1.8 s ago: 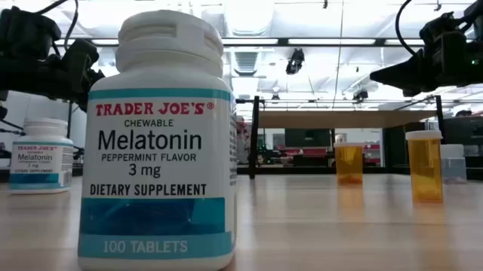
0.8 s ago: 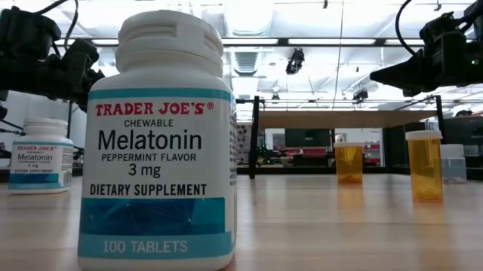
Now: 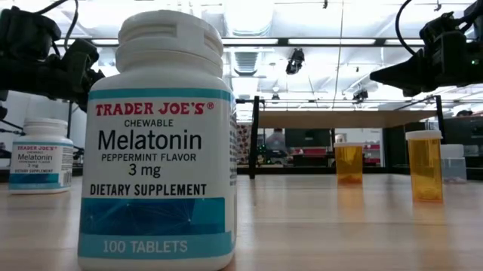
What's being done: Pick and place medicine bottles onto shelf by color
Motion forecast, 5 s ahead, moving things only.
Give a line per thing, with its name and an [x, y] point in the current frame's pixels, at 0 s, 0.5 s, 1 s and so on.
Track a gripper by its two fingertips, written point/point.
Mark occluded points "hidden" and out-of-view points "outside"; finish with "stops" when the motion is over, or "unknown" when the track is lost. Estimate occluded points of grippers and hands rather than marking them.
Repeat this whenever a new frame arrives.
small amber pill bottle: hidden hidden hidden hidden hidden hidden hidden hidden hidden [253, 88] [255, 55]
robot's left gripper: [139, 103]/[139, 103] [139, 102]/[139, 102] [142, 54]/[142, 54] [162, 62]/[162, 62] [206, 68]/[206, 68] [223, 105]/[220, 99] [230, 130]/[232, 126] [231, 144]/[233, 141] [231, 143]/[232, 142] [244, 109]/[245, 106] [253, 43]/[255, 40]
robot's right gripper: [370, 92]/[370, 92] [370, 92]/[370, 92] [370, 92]/[370, 92] [369, 83]/[369, 83] [368, 82]/[368, 82] [368, 80]/[368, 80] [368, 80]/[368, 80] [368, 81]/[368, 81] [368, 81]/[368, 81] [368, 80]/[368, 80] [367, 73]/[367, 73]

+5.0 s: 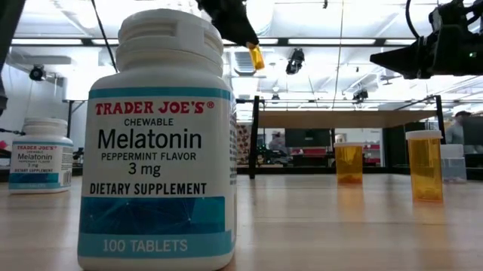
small amber pill bottle: [255, 55] [276, 84] [273, 103] [271, 104] stops
robot's left gripper: [253, 43]/[255, 40] [273, 72]/[276, 71] [271, 94]/[274, 93] [268, 95]/[271, 94] [266, 96]/[269, 95] [266, 97]/[269, 96] [266, 97]/[269, 96] [265, 97]/[270, 95] [264, 86]/[268, 85] [265, 64]/[266, 63] [237, 56]/[237, 56]

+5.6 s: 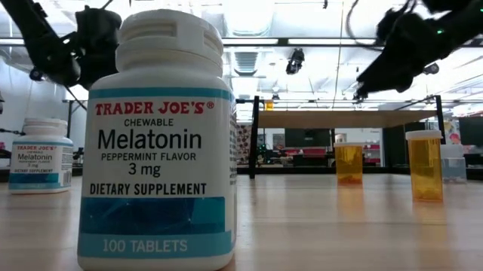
wide amber pill bottle: [349, 163] [349, 163] [349, 163] [349, 163] [337, 140] [299, 84] [290, 97] [289, 104] [292, 107] stops
robot's left gripper: [202, 64]/[202, 63] [197, 72]/[197, 71] [195, 76]/[195, 76] stops
robot's right gripper: [356, 96]/[356, 104] [349, 125]/[350, 129] [347, 144]/[348, 144] [350, 155]/[350, 154] [340, 136]/[340, 138] [294, 64]/[298, 70] [288, 92]/[295, 94] [288, 101]/[294, 102] [292, 104]/[298, 105] stops

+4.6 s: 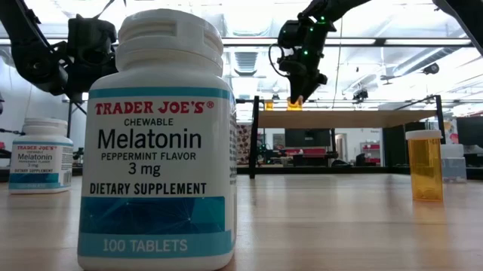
robot's right gripper: [294, 102]/[300, 103] [294, 102]/[301, 103] [299, 84]/[307, 86] [315, 70]/[317, 72] [371, 77]/[371, 78] [452, 67]/[450, 74] outside outside outside outside outside/[481, 59]

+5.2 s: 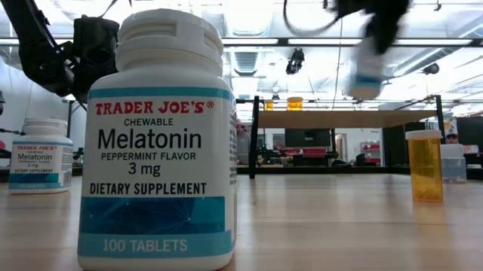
white melatonin bottle: [367, 70] [361, 119] [384, 171] [384, 171] [384, 171] [384, 171] [384, 171] [366, 159] [323, 129] [283, 102] [263, 89]
robot's left gripper: [200, 76]/[200, 76] [200, 77]/[200, 77] [200, 78]/[199, 78] [200, 78]/[199, 78] [200, 77]/[200, 77] [200, 77]/[200, 77] [200, 76]/[200, 76] [200, 76]/[200, 76] [208, 72]/[208, 71] [249, 83]/[251, 86] [255, 75]/[256, 86]
robot's right gripper: [376, 57]/[374, 66] [319, 76]/[319, 79] [335, 56]/[334, 61] [398, 92]/[401, 100] [411, 149]/[421, 147] [409, 173]/[419, 169] [407, 187]/[418, 184] [407, 173]/[412, 175] [350, 115]/[359, 125] [298, 99]/[304, 113] [279, 83]/[285, 99]

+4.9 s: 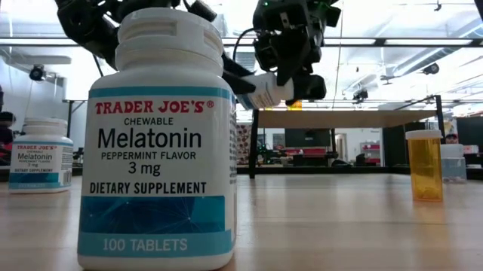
white melatonin bottle: [263, 90] [260, 82] [257, 83] [241, 78] [232, 64] [232, 61] [232, 61] [234, 59] [238, 56] [272, 63] [313, 91]
robot's left gripper: [255, 72]/[256, 82] [257, 69]/[257, 82] [255, 76]/[255, 83] [238, 77]/[238, 76] [231, 65]/[230, 61] [231, 63]/[230, 58] [231, 62]/[231, 57] [231, 62]/[231, 57] [231, 65]/[231, 57] [230, 70]/[231, 60] [229, 70]/[231, 61]
robot's right gripper: [282, 87]/[288, 102] [277, 76]/[283, 93] [274, 64]/[281, 89] [286, 41]/[286, 60] [274, 34]/[273, 50] [247, 38]/[249, 57] [242, 37]/[242, 57] [238, 46]/[238, 59] [244, 41]/[243, 51] [305, 38]/[304, 43] [327, 85]/[326, 88]

